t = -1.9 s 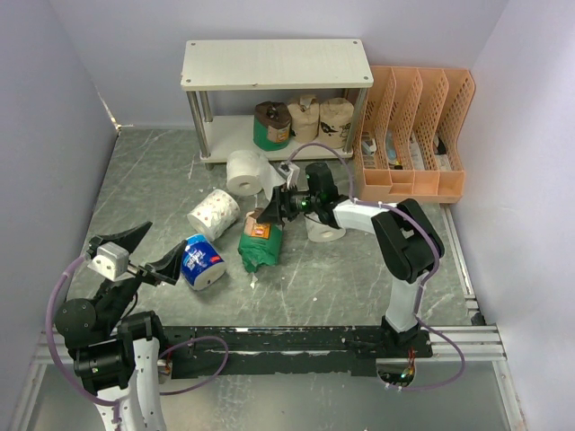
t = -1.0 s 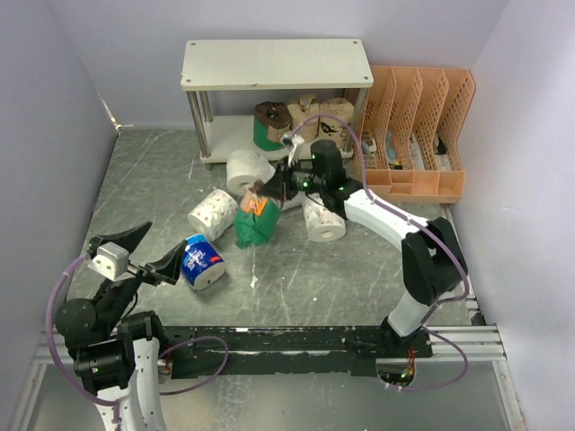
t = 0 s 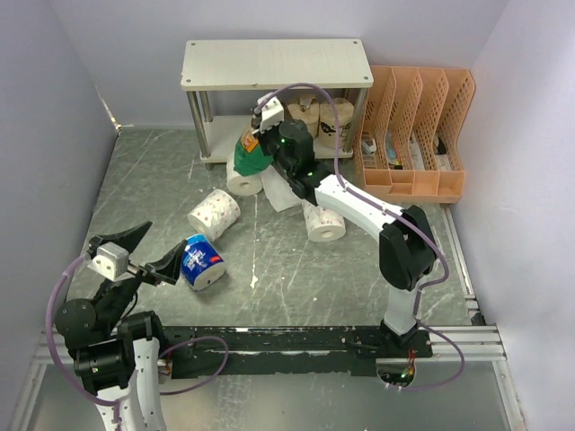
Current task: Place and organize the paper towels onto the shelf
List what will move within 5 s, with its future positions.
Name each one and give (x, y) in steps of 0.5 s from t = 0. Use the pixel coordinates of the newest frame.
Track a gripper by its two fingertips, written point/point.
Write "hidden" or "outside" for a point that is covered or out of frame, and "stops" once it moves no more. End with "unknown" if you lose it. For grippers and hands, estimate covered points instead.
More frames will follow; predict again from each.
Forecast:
green and brown wrapped roll: (253, 148) (241, 127) (234, 130) stops
floral patterned paper roll: (323, 216) (323, 216) (323, 216) (323, 216) (323, 216) (323, 216) (323, 216) (323, 215) (321, 213) (310, 190) (312, 152)
robot's right gripper: (259, 125)/(259, 124) (241, 110)/(242, 110) (224, 119)/(224, 119) (215, 126)/(240, 112) (232, 170)/(269, 156) (312, 224)/(334, 239) (322, 225)/(337, 245) (331, 214)/(343, 235) (329, 216)/(331, 218) (326, 204)/(328, 205) (311, 155)/(314, 155)

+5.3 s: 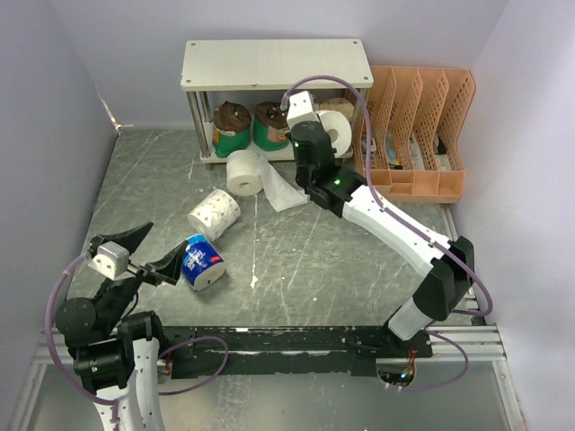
floral patterned paper roll: (329, 133) (347, 57) (359, 53) (357, 48) (357, 45) (339, 43) stops
robot's left gripper: (149, 221)/(183, 238) (149, 221)/(184, 238) (149, 221)/(184, 238) (149, 221)/(184, 238) (148, 221)/(183, 237) (148, 221)/(183, 237) (147, 220)/(182, 237) (142, 220)/(179, 234) (126, 221)/(164, 227) stops
robot's right gripper: (317, 130)/(320, 129) (328, 58)/(332, 56) (343, 50)/(347, 48) (341, 45)/(348, 42) (338, 36)/(348, 32) (325, 28)/(350, 19) (266, 165)/(300, 153) (240, 217)/(265, 199) (242, 200)/(253, 198) (220, 190)/(231, 186) (218, 201)/(225, 199)

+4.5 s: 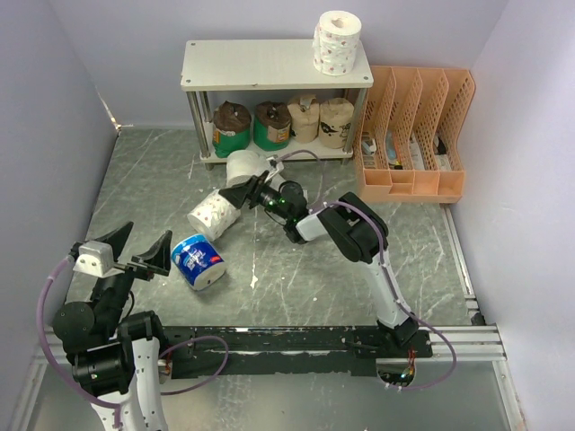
floral patterned paper roll: (214, 214) (214, 214) (214, 221) (229, 169) (279, 77) (282, 63) (300, 49) (302, 44) (288, 40) (283, 39) (283, 39)
robot's left gripper: (128, 221)/(166, 228) (130, 221)/(168, 229) (132, 221)/(170, 230) (132, 221)/(170, 230) (137, 221)/(174, 233) (136, 221)/(173, 232) (135, 221)/(173, 232) (135, 221)/(172, 232) (135, 221)/(172, 232) (130, 221)/(168, 229) (120, 218)/(157, 219)
robot's right gripper: (220, 191)/(231, 186) (218, 201)/(224, 199) (220, 209)/(224, 206) (224, 160)/(230, 152) (257, 73)/(266, 66) (262, 59)/(269, 54) (281, 42)/(290, 38) (287, 36)/(296, 33) (269, 29)/(305, 17) (218, 111)/(258, 89) (247, 247)/(268, 228)

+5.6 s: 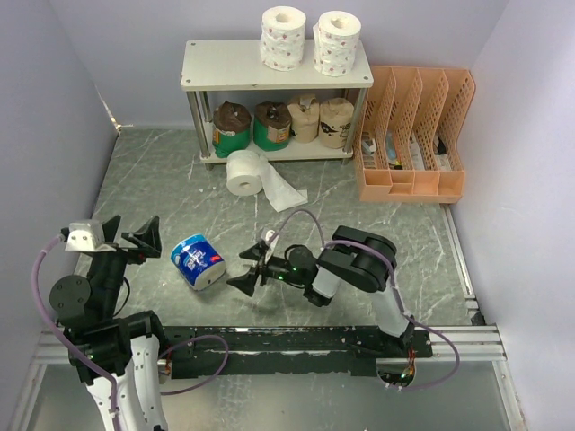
blue wrapped paper roll: (199, 261) (199, 262) (196, 266) (188, 211) (226, 122) (248, 58) (251, 53) (251, 42) (249, 48) (247, 51) (243, 46)
robot's right gripper: (226, 279)/(237, 255) (211, 272)/(221, 247) (214, 261)/(214, 261) (177, 197)/(179, 195) (234, 134)/(237, 134) (260, 66)/(262, 69) (261, 64)/(263, 67) (263, 53)/(264, 56) (261, 59)/(262, 62) (259, 61)/(262, 68) (258, 39)/(265, 57)

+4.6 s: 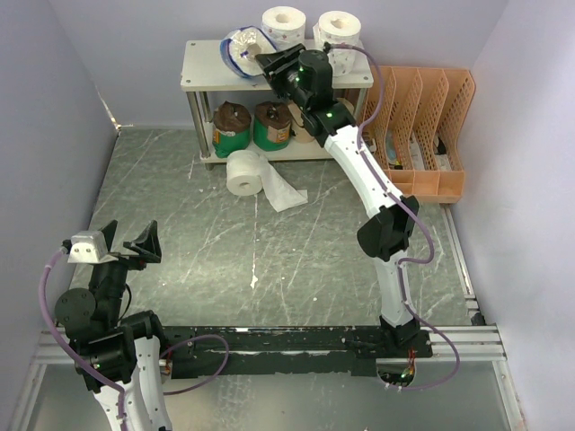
blue wrapped paper roll: (247, 52) (241, 43) (236, 37) stops
robot's right gripper: (258, 57)/(263, 68) (260, 34)/(266, 52) (244, 76)/(267, 92) (261, 191)/(284, 172) (252, 165)/(268, 145) (241, 173)/(258, 152) (246, 185)/(262, 164) (233, 171)/(247, 148) (231, 182)/(241, 158) (230, 174)/(234, 163) (240, 163)/(241, 162)

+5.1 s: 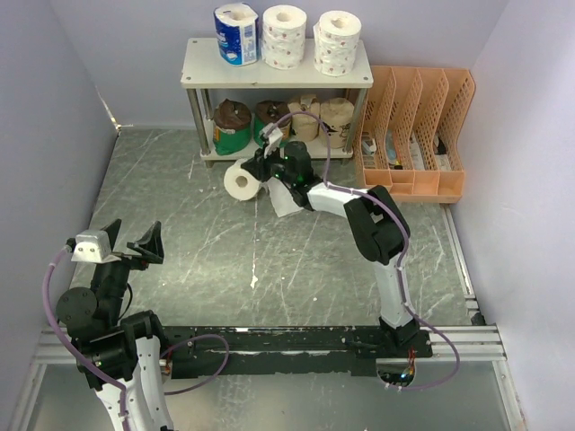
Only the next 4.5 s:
plain white paper roll with loose sheet: (244, 179) (232, 207) (202, 164) (181, 117) (188, 81) (211, 57) (224, 44) (228, 45) (229, 46) (234, 45)
robot's left gripper: (116, 219)/(155, 219) (117, 218)/(155, 219) (116, 218)/(155, 219) (116, 218)/(155, 219) (116, 219)/(155, 219) (116, 219)/(155, 219) (116, 219)/(155, 219) (120, 213)/(159, 217) (131, 136)/(160, 156) (187, 79)/(208, 111)
robot's right gripper: (243, 163)/(245, 162) (241, 189)/(242, 189) (226, 147)/(227, 149) (207, 109)/(208, 110) (213, 77)/(215, 79) (247, 49)/(248, 51) (248, 43)/(248, 44) (255, 47)/(255, 48) (255, 45)/(256, 47) (261, 43)/(262, 44)

